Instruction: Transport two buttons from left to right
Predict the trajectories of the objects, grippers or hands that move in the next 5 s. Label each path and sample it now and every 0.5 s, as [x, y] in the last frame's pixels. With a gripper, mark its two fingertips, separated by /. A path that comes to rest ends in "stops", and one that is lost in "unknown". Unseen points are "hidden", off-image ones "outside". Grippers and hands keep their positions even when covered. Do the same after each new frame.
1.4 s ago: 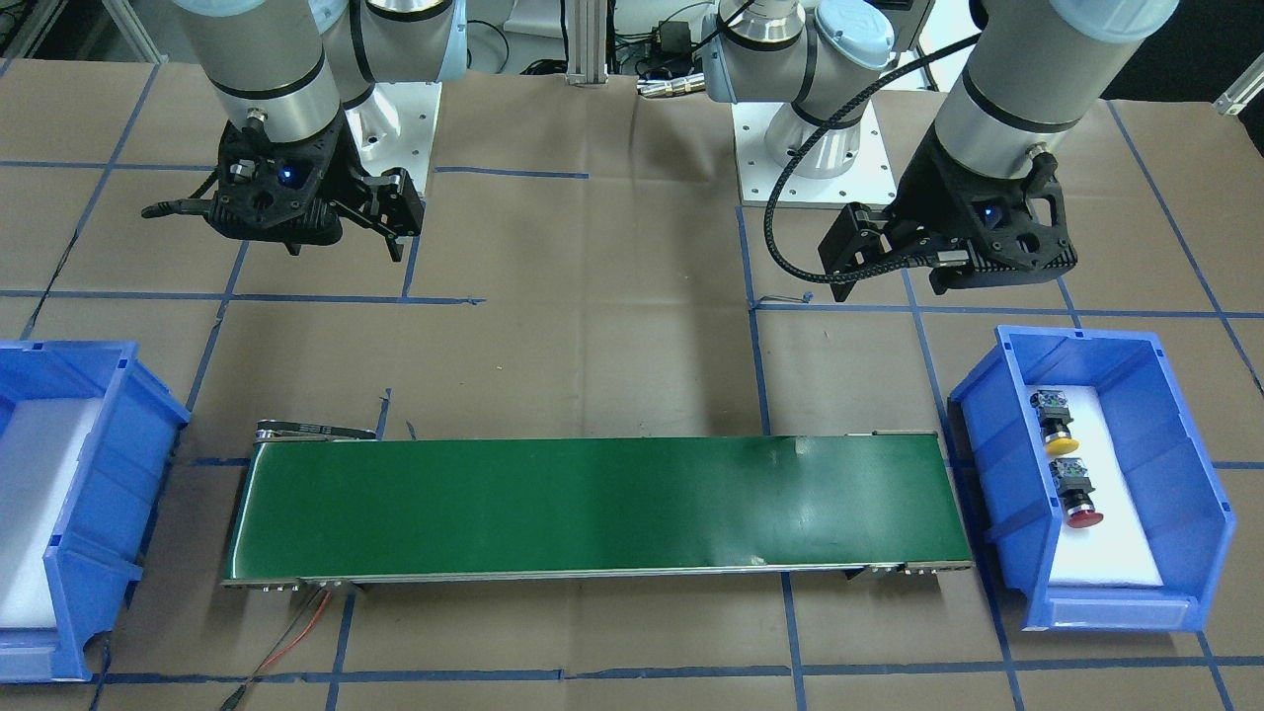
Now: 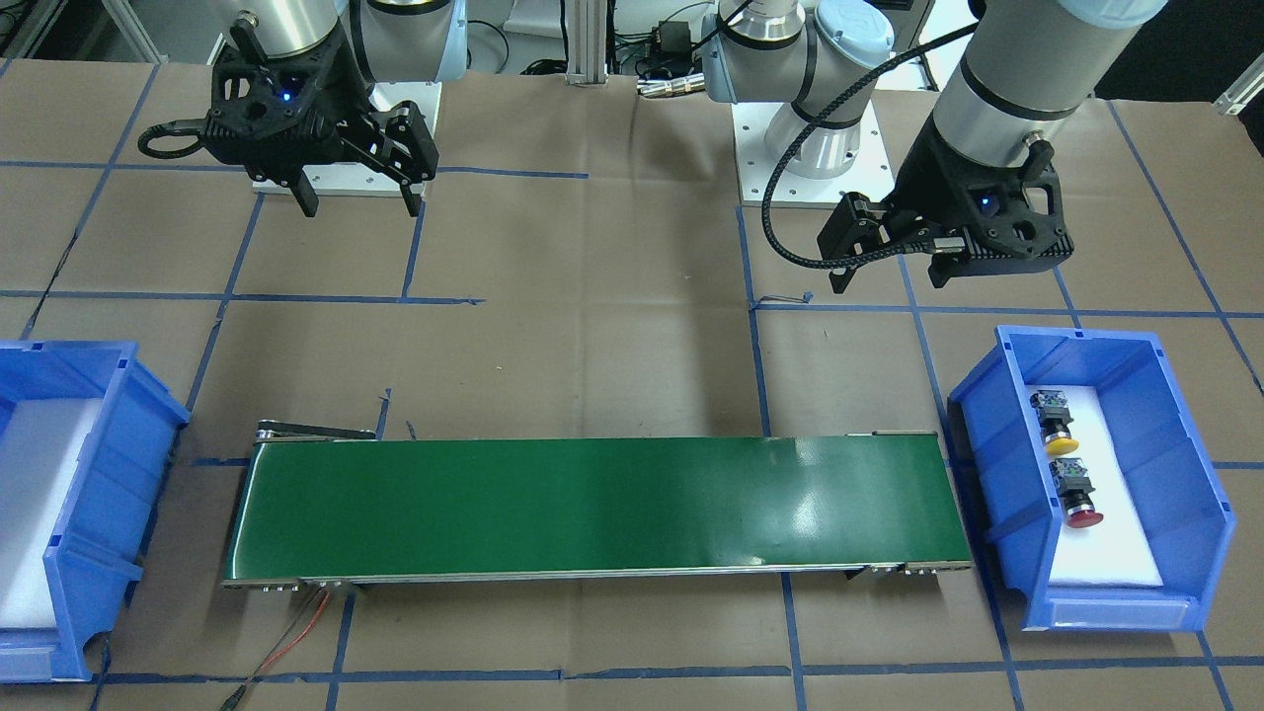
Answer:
yellow push button: [1055, 423] [1055, 423] [1055, 423] [1055, 423] [1055, 423] [1055, 423] [1055, 423] [1055, 423] [1055, 423] [1080, 425] [1104, 427]
robot's left gripper: [928, 282]/[839, 287] [967, 294]/[878, 293] [1115, 304]/[1036, 303] [1159, 329]/[1085, 330] [1140, 370]/[1070, 371] [1107, 401]/[1041, 402] [1093, 422]/[1028, 423] [1087, 425]/[1024, 426] [1070, 428]/[1033, 428] [1091, 429]/[1062, 430] [1153, 415]/[1121, 415]

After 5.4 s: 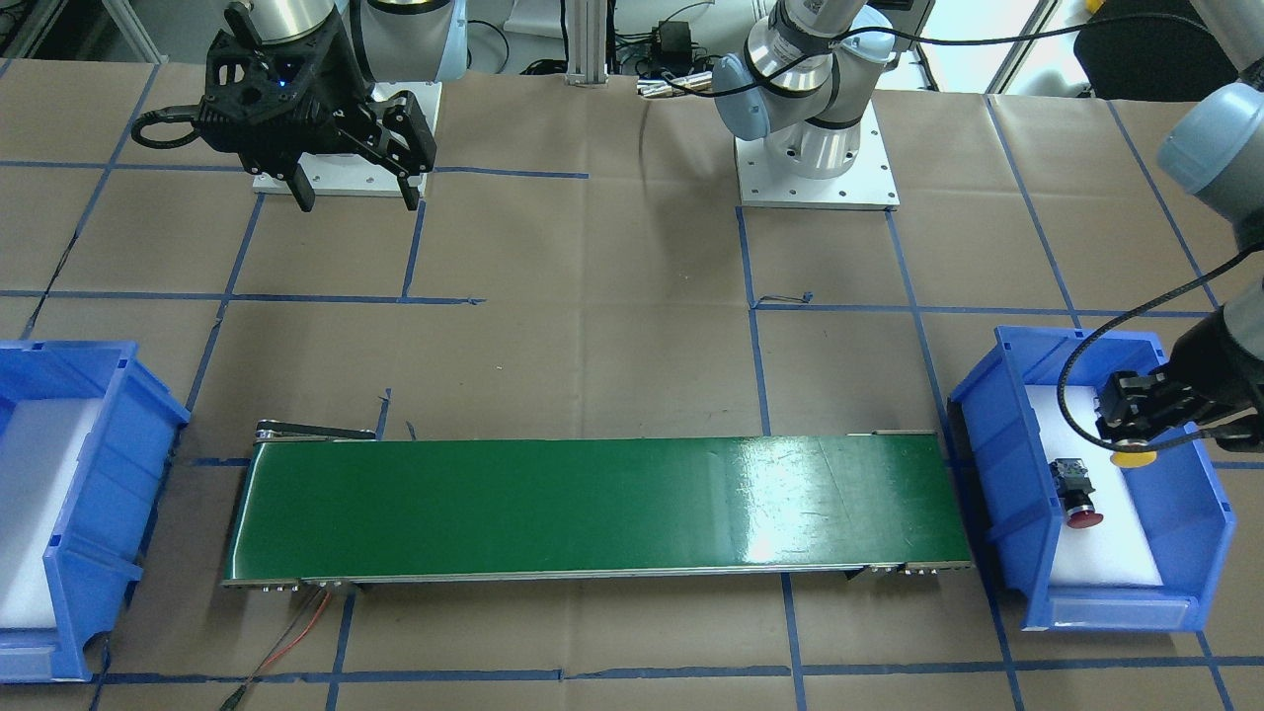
yellow push button: [1126, 429] [1021, 458] [917, 487] [875, 496] [859, 496] [841, 496] [823, 497] [805, 498] [786, 498] [769, 498] [751, 498]
robot's left gripper: [1135, 434]/[1101, 433] [1008, 464]/[975, 468] [914, 498]/[882, 504] [891, 496]/[861, 500] [935, 484]/[865, 496] [997, 431]/[913, 443] [1103, 430]/[1019, 439] [1195, 439]/[1115, 441] [1187, 470]/[1112, 472] [1154, 492]/[1084, 494] [1115, 491]/[1048, 491]

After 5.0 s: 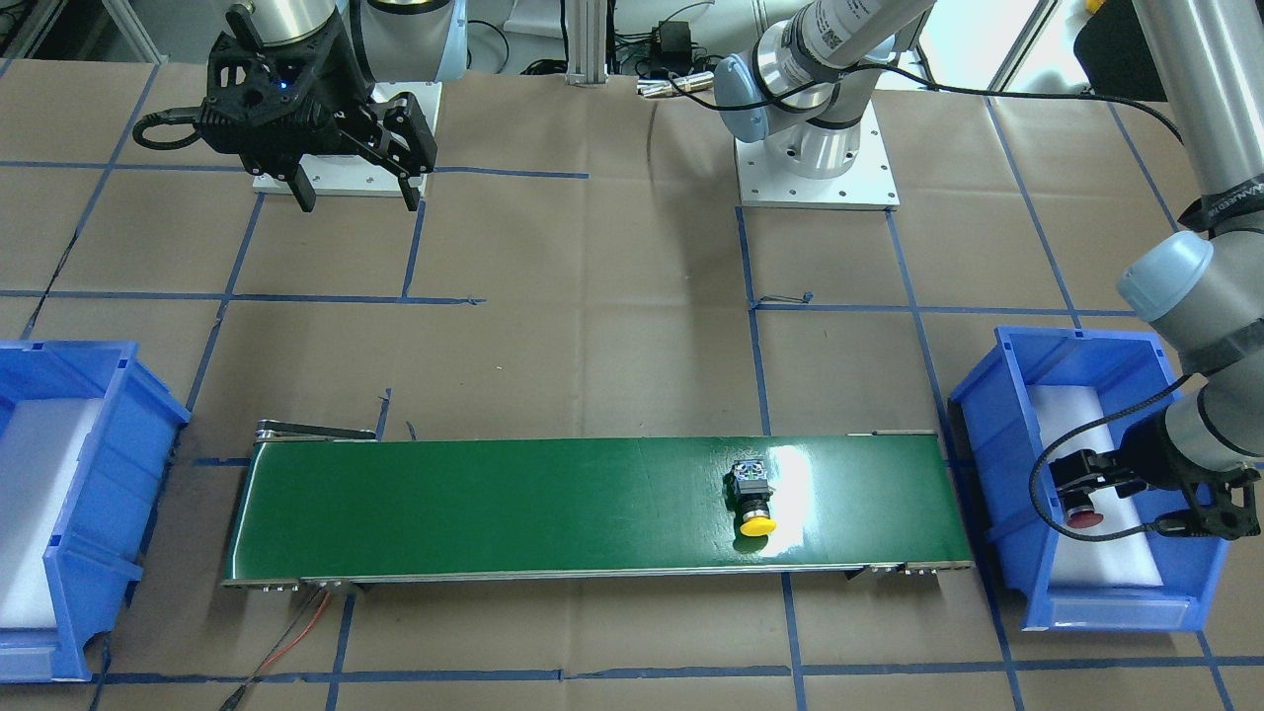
yellow push button: [751, 498] [733, 499] [715, 500] [697, 500] [678, 500] [660, 500] [640, 501] [620, 502] [600, 502] [580, 502] [559, 502]
red push button: [1076, 492] [1076, 492] [1082, 493] [1105, 492] [1140, 465] [1174, 438] [1101, 437] [1020, 446] [944, 456] [928, 476] [912, 496]
robot's left gripper: [1115, 491]/[1048, 491] [1113, 489]/[1046, 489] [1101, 492]/[1051, 491] [1113, 498]/[1082, 497] [1173, 463]/[1138, 462] [1192, 435]/[1155, 434] [1118, 436]/[1079, 435] [1015, 434]/[977, 435] [955, 454]/[920, 456] [927, 491]/[894, 493] [926, 492]/[892, 495]

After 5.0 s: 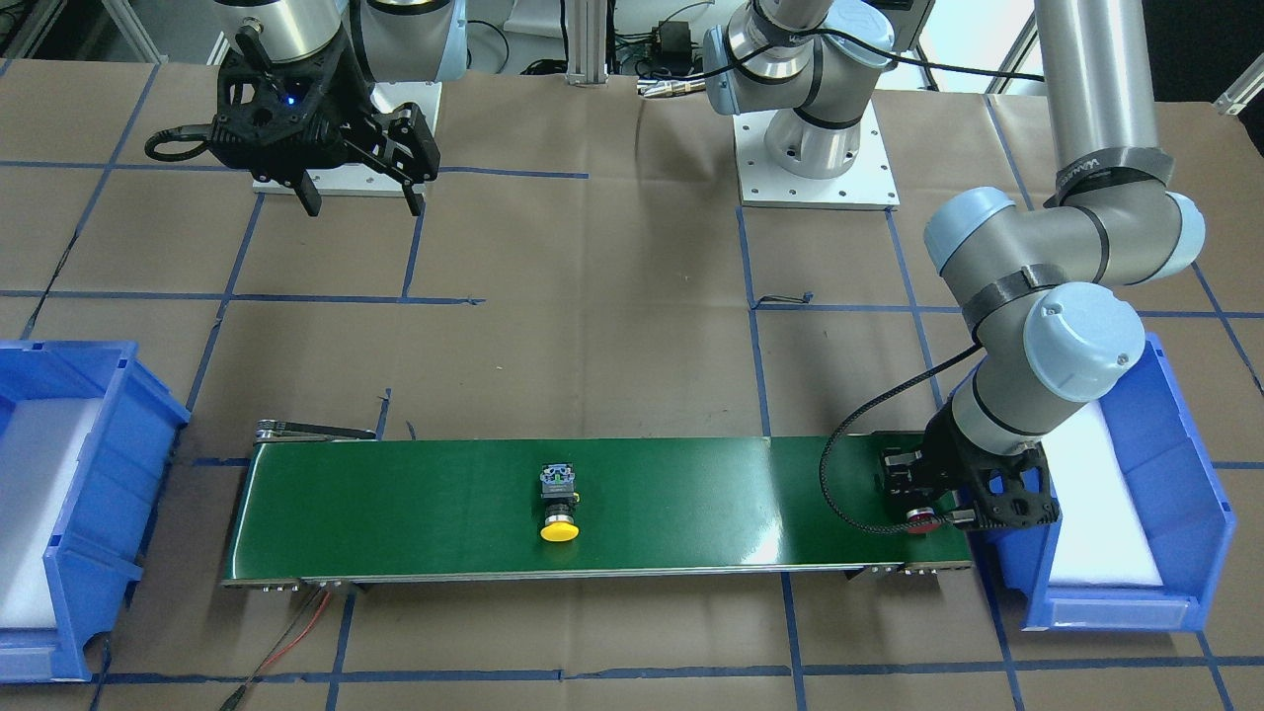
yellow push button: [559, 502] [537, 503] [516, 504] [495, 504] [474, 504] [452, 505] [427, 506] [395, 508] [363, 509] [326, 510] hidden
red push button: [912, 496] [892, 499] [871, 500] [850, 500] [830, 500] [810, 500] [790, 500] [769, 501] [749, 501] [728, 502] [708, 503]
robot's left gripper: [926, 492]/[892, 495] [965, 484]/[890, 489] [975, 412]/[894, 416] [928, 341]/[844, 342] [924, 298]/[838, 299] [916, 292]/[829, 293] stops
robot's right gripper: [415, 209]/[322, 210] [415, 209]/[321, 210] [415, 212]/[321, 213] [414, 264]/[320, 265] [420, 363]/[326, 363] [431, 432]/[343, 432] [440, 464]/[358, 463] [445, 478]/[368, 476] [413, 486]/[362, 484] [295, 475]/[255, 473] [33, 423]/outside

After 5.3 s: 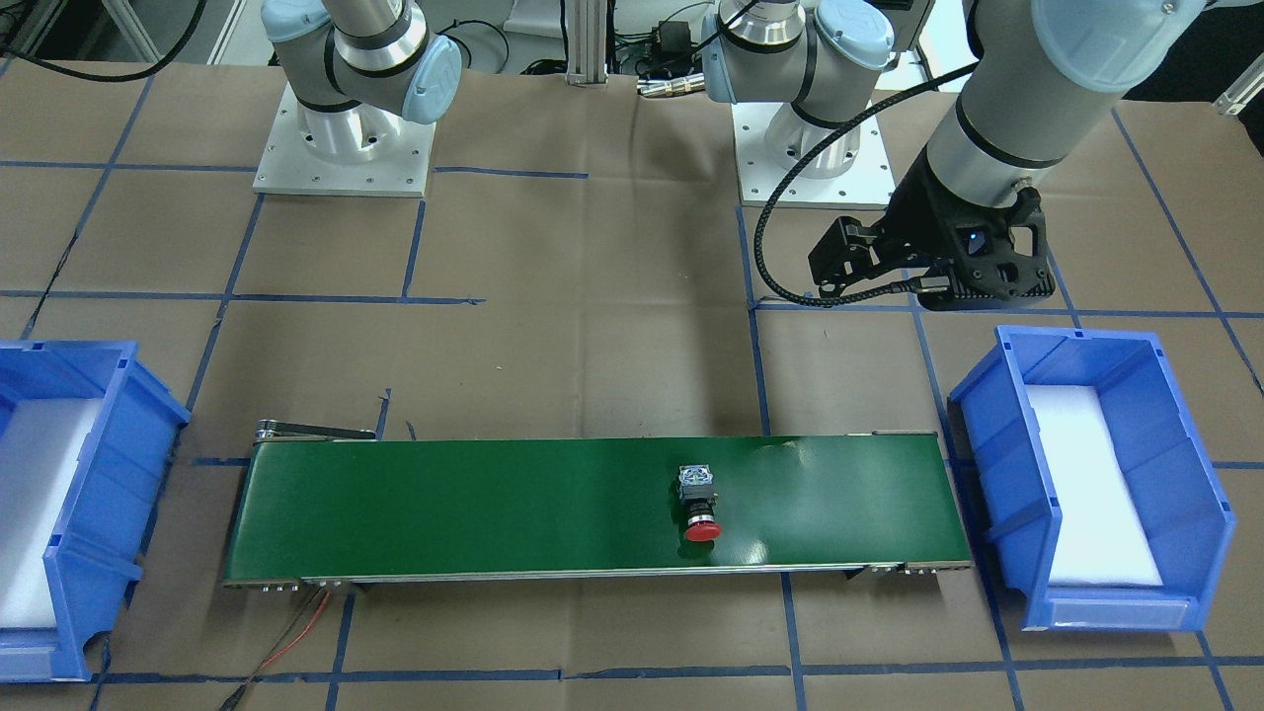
red push button: [697, 504] [677, 504] [657, 504] [638, 504] [618, 505] [597, 506] [577, 506] [557, 507] [537, 508] [517, 508] [499, 508]
robot's right gripper: outside [30, 443]/outside [90, 436]/[55, 436] [102, 433]/[68, 432] [107, 432]/[48, 431] [57, 433]/outside outside [80, 369]/outside [176, 336]/[61, 332] [239, 337]/[128, 332] [301, 346]/[196, 340]

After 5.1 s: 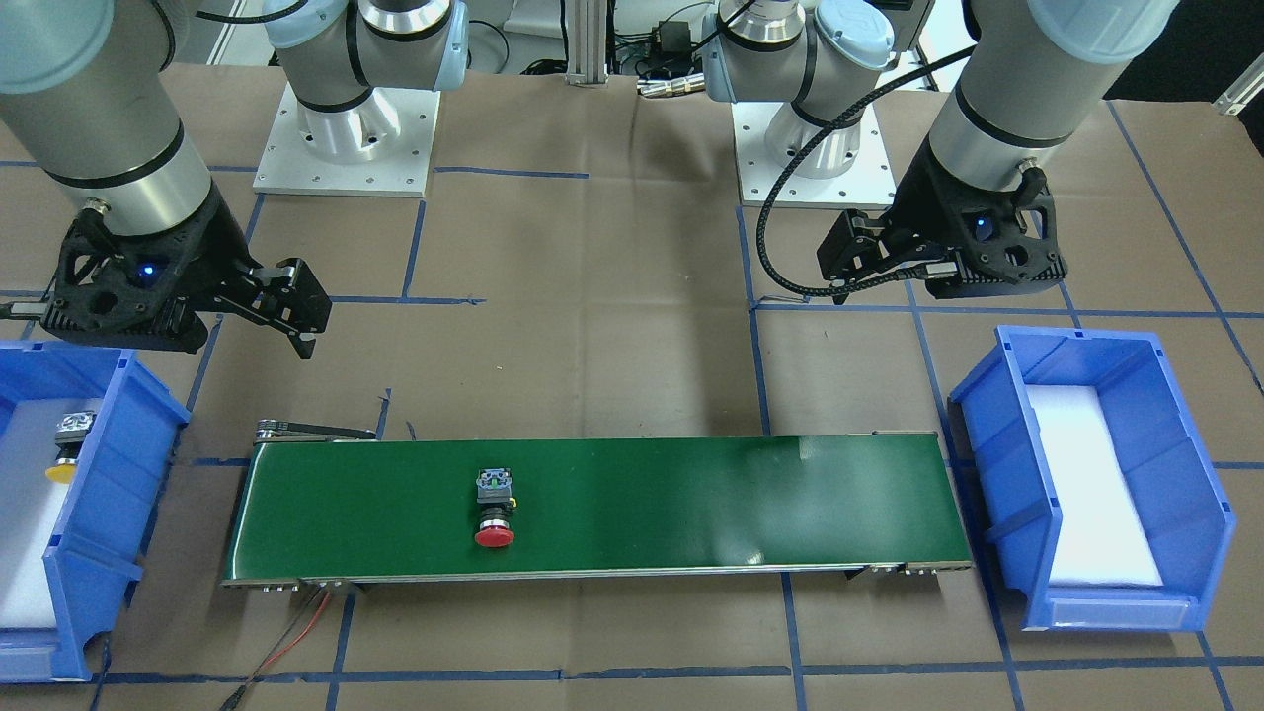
red push button: [494, 508] [475, 508] [455, 508] [435, 509] [415, 510] [392, 508] [341, 501] [291, 493] [255, 488] hidden hidden
robot's right gripper: [306, 349]/[202, 344] [314, 352]/[213, 347] [329, 374]/[232, 369] [359, 443]/[265, 442] [413, 473]/[325, 476] [425, 487]/[342, 491] [416, 499]/[343, 501] [377, 493]/[340, 493] [217, 469]/[171, 469] outside outside

